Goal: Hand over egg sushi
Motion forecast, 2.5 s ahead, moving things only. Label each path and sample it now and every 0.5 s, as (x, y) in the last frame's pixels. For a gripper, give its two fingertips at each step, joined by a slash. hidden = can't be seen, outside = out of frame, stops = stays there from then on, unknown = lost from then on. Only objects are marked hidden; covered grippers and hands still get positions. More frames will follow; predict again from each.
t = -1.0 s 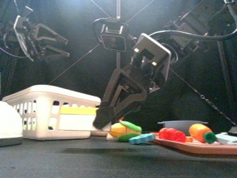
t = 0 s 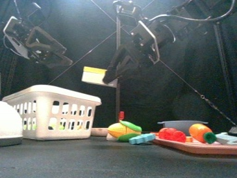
egg sushi toy: (99, 77) (99, 75) (100, 71) (100, 72) (101, 71) (102, 71)
left gripper: (66, 51)/(72, 62) (81, 60)/(83, 68) (90, 68)/(86, 75) (92, 69)/(87, 75) (94, 70)/(90, 75) (96, 70)/(91, 74)
right gripper: (104, 81)/(108, 82) (104, 80)/(107, 80) (104, 76)/(108, 77) (104, 76)/(108, 77) (106, 76)/(109, 77) (107, 76)/(110, 77)

